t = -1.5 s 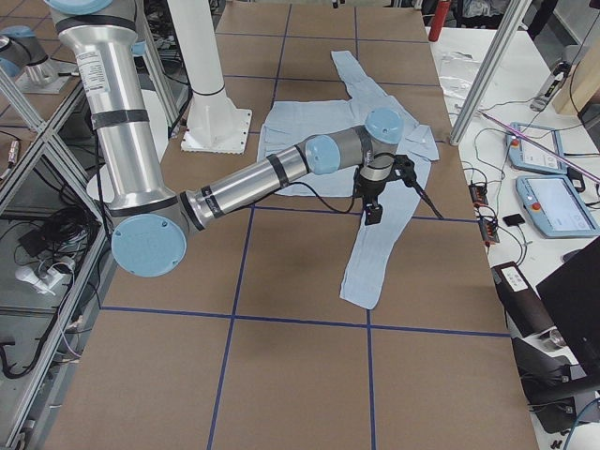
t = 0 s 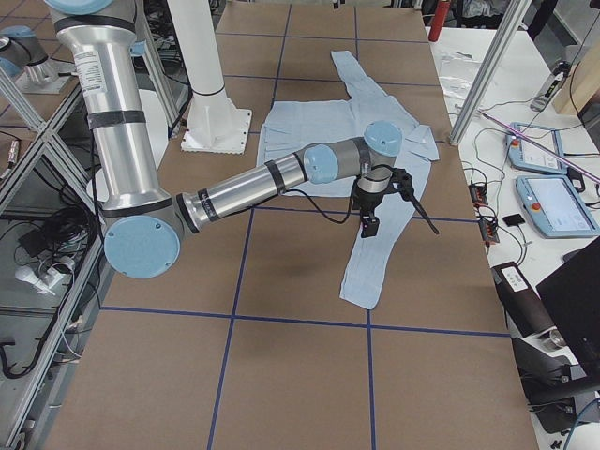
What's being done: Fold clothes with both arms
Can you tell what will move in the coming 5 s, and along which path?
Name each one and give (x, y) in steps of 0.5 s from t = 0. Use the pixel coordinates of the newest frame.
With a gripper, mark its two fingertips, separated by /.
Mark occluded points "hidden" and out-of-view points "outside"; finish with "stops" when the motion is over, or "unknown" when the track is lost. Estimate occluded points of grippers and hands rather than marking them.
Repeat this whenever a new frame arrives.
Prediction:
light blue shirt: (354, 161) (354, 161) (354, 161) (354, 161) (354, 161) (354, 161) (354, 161) (354, 160) (353, 157) (350, 153) (347, 148)
robot's right gripper: (356, 211)/(364, 237) (350, 237)/(354, 264) (362, 273)/(365, 301) (374, 286)/(378, 314) (370, 290)/(377, 316) (368, 295)/(375, 315) (368, 303)/(371, 314) (377, 295)/(377, 295) (376, 232)/(376, 232) (364, 163)/(364, 163) (372, 118)/(372, 118)

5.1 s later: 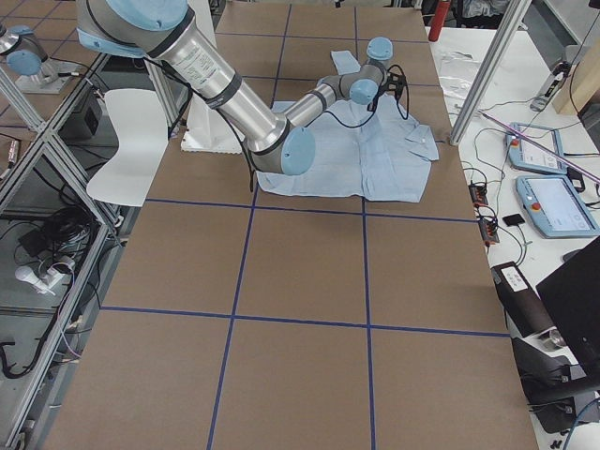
robot's left gripper: (342, 3)/(339, 9) (342, 3)/(339, 9) (344, 5)/(340, 12) (349, 19)/(346, 26) (351, 29)/(351, 36) (349, 40)/(348, 46) (345, 47)/(345, 53) (343, 51)/(343, 55) (343, 52)/(343, 55) (345, 53)/(345, 53) (352, 58)/(352, 58)
robot's right gripper: (372, 111)/(372, 111) (367, 98)/(367, 98) (365, 95)/(365, 97) (366, 84)/(360, 98) (369, 97)/(362, 115) (365, 109)/(358, 128) (363, 115)/(356, 134) (363, 117)/(356, 136) (363, 118)/(356, 136) (362, 120)/(355, 139) (360, 133)/(353, 152)

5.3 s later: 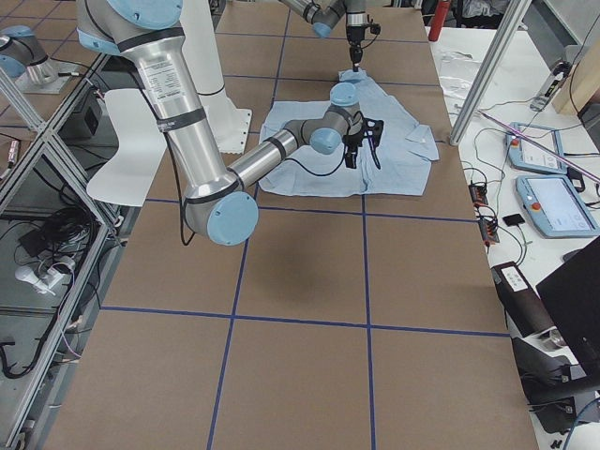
robot's left gripper: (355, 72)/(355, 72) (369, 96)/(369, 96) (375, 111)/(375, 111) (376, 124)/(376, 124) (372, 125)/(381, 126) (358, 113)/(367, 112) (347, 99)/(354, 98) (347, 97)/(354, 96) (347, 96)/(354, 95) (347, 96)/(354, 95) (343, 92)/(350, 90)
robot's right gripper: (360, 147)/(354, 167) (364, 184)/(361, 206) (362, 201)/(361, 223) (361, 208)/(360, 230) (360, 208)/(359, 231) (342, 182)/(337, 203) (300, 169)/(288, 187) (284, 181)/(273, 194) (280, 182)/(270, 194) (272, 188)/(272, 188) (265, 185)/(265, 185)

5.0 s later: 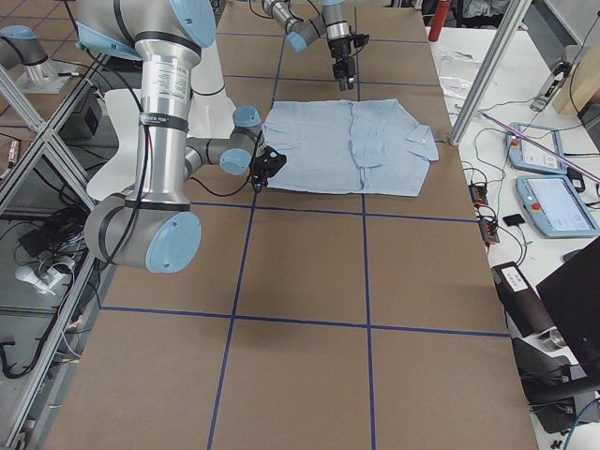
light blue shirt: (344, 148) (344, 148) (344, 148) (344, 148) (344, 148) (344, 148) (346, 146) (349, 144) (361, 141) (372, 140) (380, 144)
robot's left gripper: (344, 92)/(351, 91) (314, 91)/(321, 92) (286, 95)/(291, 100) (277, 98)/(282, 104) (276, 100)/(279, 105) (275, 103)/(278, 106) (276, 104)/(276, 104) (279, 88)/(279, 88) (314, 65)/(314, 65) (341, 57)/(341, 57) (368, 70)/(368, 70)
robot's right gripper: (266, 185)/(266, 185) (264, 185)/(264, 185) (264, 184)/(264, 184) (264, 184)/(264, 184) (265, 183)/(265, 183) (265, 182)/(265, 182) (266, 181)/(266, 181) (272, 167)/(272, 167) (298, 148)/(298, 148) (328, 140)/(328, 140) (364, 147)/(364, 147)

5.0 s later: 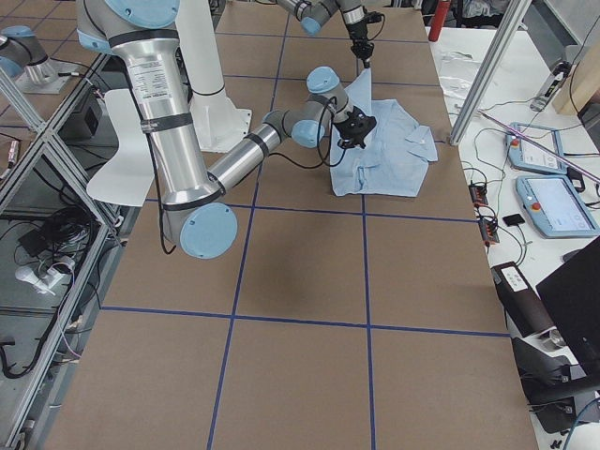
robot's left gripper: (367, 69)/(367, 69) (383, 83)/(383, 83) (394, 90)/(394, 90) (395, 91)/(395, 91) (394, 92)/(395, 92) (393, 89)/(399, 91) (393, 88)/(399, 89) (391, 87)/(398, 89) stops
robot's right gripper: (363, 147)/(363, 147) (385, 157)/(385, 157) (400, 168)/(400, 168) (409, 175)/(409, 175) (410, 179)/(409, 180) (410, 173)/(404, 180) (372, 177)/(364, 186) (354, 185)/(344, 195) (351, 187)/(342, 196) (347, 190)/(347, 190) (336, 185)/(336, 185)

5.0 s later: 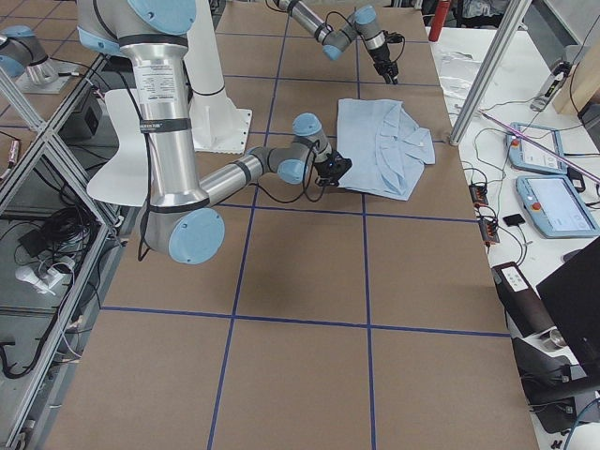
light blue shirt: (381, 148) (340, 161) (304, 169) (288, 172) (288, 172) (288, 172) (288, 172) (288, 172) (291, 169) (302, 161) (320, 150)
robot's left gripper: (389, 84)/(395, 85) (387, 82)/(393, 83) (377, 79)/(383, 79) (347, 89)/(354, 88) (320, 105)/(328, 106) (308, 115)/(315, 117) (308, 118)/(315, 120) (310, 121)/(315, 123) (311, 122)/(314, 123) (322, 117)/(322, 117) (363, 108)/(363, 108)
robot's right gripper: (338, 185)/(338, 185) (276, 174)/(276, 174) (215, 155)/(215, 155) (227, 147)/(211, 155) (289, 151)/(268, 161) (308, 159)/(287, 169) (316, 162)/(295, 173) (320, 162)/(298, 173) (322, 159)/(301, 171) (327, 158)/(306, 170) (329, 152)/(308, 165)

